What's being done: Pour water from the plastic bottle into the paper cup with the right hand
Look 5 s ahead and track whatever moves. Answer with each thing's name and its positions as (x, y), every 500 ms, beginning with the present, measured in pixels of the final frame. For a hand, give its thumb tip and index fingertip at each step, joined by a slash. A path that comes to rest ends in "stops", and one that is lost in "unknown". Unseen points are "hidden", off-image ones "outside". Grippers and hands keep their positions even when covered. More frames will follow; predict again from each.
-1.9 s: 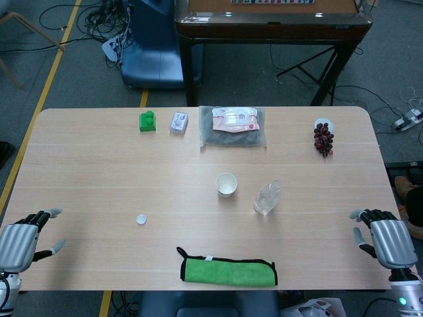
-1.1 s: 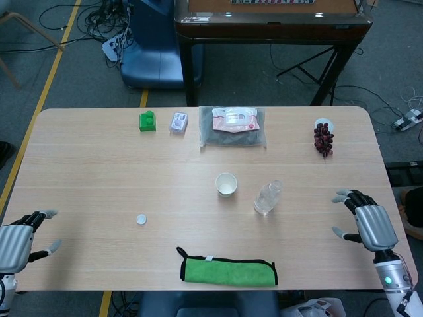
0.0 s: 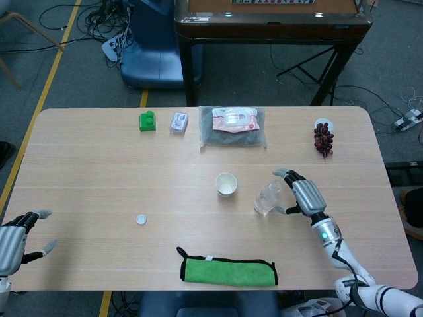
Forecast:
clear plastic bottle: (268, 197) (262, 199) (258, 200) (257, 201) (259, 194) (262, 180) (258, 168) (261, 162) (263, 160) stops
left robot hand: (56, 240)/(52, 212) (54, 240)/(49, 212) (54, 240)/(49, 212) (54, 240)/(49, 212) (53, 240)/(48, 213) (52, 240)/(47, 212) (51, 239)/(46, 212) (49, 239)/(43, 212) stops
right robot hand: (274, 208)/(273, 173) (262, 211)/(259, 177) (257, 214)/(252, 182) (254, 214)/(250, 187) (255, 207)/(255, 181) (260, 192)/(258, 166) (263, 178)/(256, 154) (269, 170)/(259, 147) (271, 166)/(256, 146) stops

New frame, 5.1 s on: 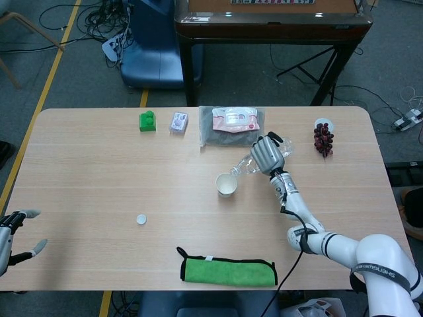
clear plastic bottle: (264, 157) (262, 158) (261, 157) (262, 157) (260, 163) (258, 167) (262, 170) (267, 174) (265, 177) stops
right robot hand: (270, 162)/(254, 145) (269, 163)/(252, 146) (267, 163)/(251, 146) (268, 163)/(251, 145) (267, 168)/(252, 149) (267, 177)/(256, 153) (263, 183)/(262, 156) (262, 186)/(267, 161) (260, 190)/(264, 162) (265, 194)/(266, 157) (284, 197)/(284, 155)

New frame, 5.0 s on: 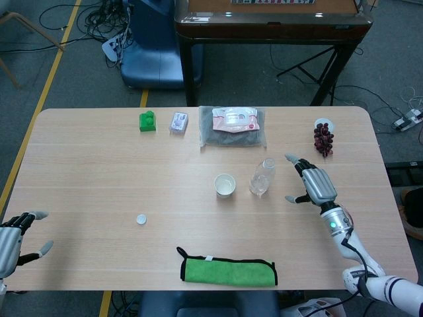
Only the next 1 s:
left robot hand: (53, 240)/(49, 213) (59, 240)/(56, 213) (62, 241)/(59, 214)
right robot hand: (286, 197)/(285, 155) (336, 225)/(338, 180) (356, 237)/(364, 192)

